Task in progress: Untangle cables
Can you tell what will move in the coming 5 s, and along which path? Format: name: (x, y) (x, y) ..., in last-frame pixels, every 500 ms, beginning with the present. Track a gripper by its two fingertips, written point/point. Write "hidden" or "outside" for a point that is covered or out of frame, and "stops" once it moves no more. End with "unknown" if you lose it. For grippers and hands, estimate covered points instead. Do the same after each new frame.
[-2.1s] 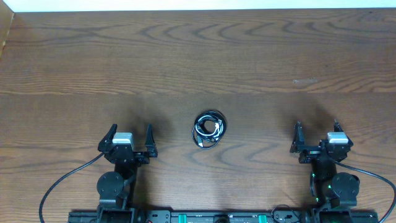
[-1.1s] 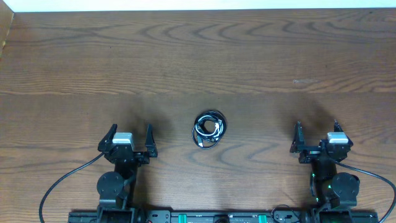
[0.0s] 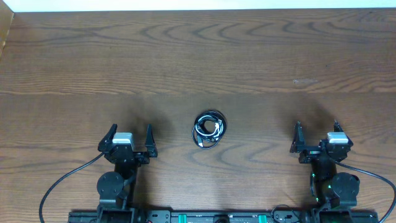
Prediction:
robot's left gripper: (118, 125)/(150, 126) (151, 127)/(174, 135) (146, 115)/(172, 130) (149, 119)/(175, 116) (145, 142)/(171, 131) (133, 143)/(162, 131) (133, 142)/(161, 130) (133, 146)/(161, 133) (132, 146)/(161, 133) (136, 147)/(164, 134) (153, 145)/(179, 133)
robot's right gripper: (298, 125)/(334, 125) (298, 125)/(334, 125) (298, 125)/(334, 125) (298, 125)/(334, 125) (298, 125)/(334, 125) (299, 123)/(336, 123) (275, 137)/(288, 126) (277, 164)/(291, 140) (289, 173)/(316, 160) (275, 145)/(298, 145) (270, 142)/(286, 145)

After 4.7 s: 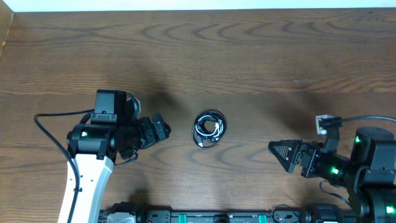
long black cable: (209, 129) (209, 129) (209, 129) (210, 127) (211, 125) (215, 124) (220, 121) (227, 115) (231, 110) (235, 108) (245, 106)
robot's left gripper: (144, 142)/(170, 130) (161, 142)/(187, 132) (183, 145)/(204, 138) (196, 138)/(213, 133) (196, 134)/(205, 131) (206, 132)/(207, 132) (211, 118)/(212, 118) (231, 100)/(232, 100) (246, 76)/(246, 75) (251, 73)/(251, 73) (250, 73)/(250, 73)
robot's right gripper: (270, 144)/(291, 146) (268, 138)/(288, 141) (267, 141)/(287, 145) (267, 143)/(287, 147) (267, 142)/(287, 146) (267, 142)/(287, 146) (268, 141)/(288, 145) (267, 134)/(288, 134) (258, 123)/(280, 110) (243, 103)/(266, 91) (254, 90)/(254, 90)

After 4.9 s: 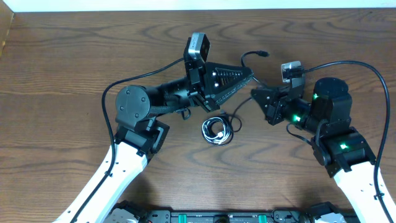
long black cable: (238, 107) (272, 106) (306, 105) (315, 96) (314, 91) (300, 90) (283, 92) (270, 98) (258, 104) (236, 98) (207, 83)
robot's left gripper: (251, 73)/(250, 72) (225, 95)/(227, 91) (208, 108)/(226, 96) (233, 111)/(251, 115) (237, 124)/(246, 95) (245, 105)/(245, 78) (247, 102)/(247, 76) (247, 93)/(247, 83) (241, 84)/(241, 83) (203, 88)/(203, 87) (173, 67)/(174, 66)
robot's right gripper: (253, 90)/(254, 90) (276, 89)/(276, 89) (310, 61)/(310, 61) (309, 21)/(309, 21) (307, 25)/(307, 25) (285, 30)/(285, 30) (267, 22)/(267, 22) (256, 27)/(256, 27) (254, 37)/(255, 37) (290, 76)/(328, 88) (303, 82)/(342, 96)

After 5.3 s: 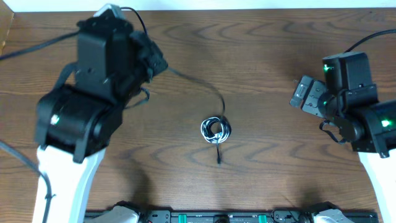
long black cable: (179, 74) (192, 25) (195, 9) (198, 19) (152, 12) (102, 76) (97, 73) stops
robot's left gripper: (152, 44)/(153, 43) outside outside outside outside (45, 67)/(56, 41) (60, 43)/(72, 17) (111, 53)/(133, 34) (134, 77)/(159, 60) (134, 91)/(154, 70) (122, 90)/(133, 66)
robot's right gripper: (299, 90)/(337, 103) (292, 94)/(329, 106) (292, 94)/(329, 106) (289, 94)/(325, 106) (283, 97)/(318, 109) (273, 103)/(306, 114) (260, 108)/(292, 117) (248, 113)/(279, 120) stops

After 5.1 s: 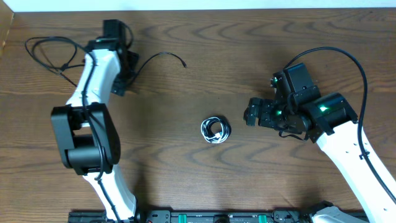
long black cable: (96, 72) (96, 72) (96, 72) (96, 72) (96, 72) (96, 71) (99, 63) (96, 44) (93, 42) stops
robot's left gripper: (118, 89)/(128, 65) (113, 94)/(122, 70) (115, 93)/(122, 73) (116, 94)/(121, 79) (112, 96)/(116, 86) (112, 88)/(113, 86) (109, 66)/(110, 65) (82, 46)/(94, 20) (119, 79)/(138, 60) (150, 98)/(175, 86) (116, 111)/(141, 95)
robot's right gripper: (245, 114)/(276, 121) (244, 113)/(275, 119) (244, 113)/(275, 119) (244, 113)/(275, 119) (244, 113)/(275, 119) (244, 113)/(275, 119) (244, 113)/(275, 119) (244, 113)/(275, 119) (240, 114)/(271, 119) (237, 117)/(269, 121) (220, 122)/(248, 125)

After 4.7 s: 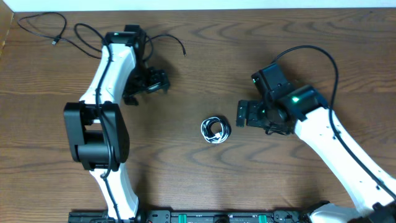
coiled white cable: (215, 129) (215, 129) (215, 129) (215, 130) (215, 130) (213, 130) (213, 120) (218, 106) (225, 110) (218, 110) (227, 122)
coiled black cable: (217, 129) (217, 129) (217, 129) (216, 129) (216, 129) (215, 129) (214, 118) (220, 104) (227, 111) (220, 112) (224, 116)
robot's left gripper: (137, 104)/(163, 92) (115, 117)/(139, 101) (116, 121)/(140, 105) (116, 120)/(140, 104) (116, 120)/(140, 104) (116, 120)/(140, 104) (131, 116)/(155, 101) (180, 114)/(196, 104) (195, 118)/(211, 110) (204, 111)/(215, 106) (194, 114)/(205, 111)
robot's right gripper: (237, 118)/(268, 123) (213, 124)/(236, 126) (219, 125)/(229, 125) (212, 130)/(222, 127) (214, 124)/(221, 122) (215, 126)/(217, 125) (221, 122)/(221, 122) (223, 97)/(223, 97) (229, 100)/(229, 100) (216, 98)/(216, 98) (244, 95)/(244, 95)

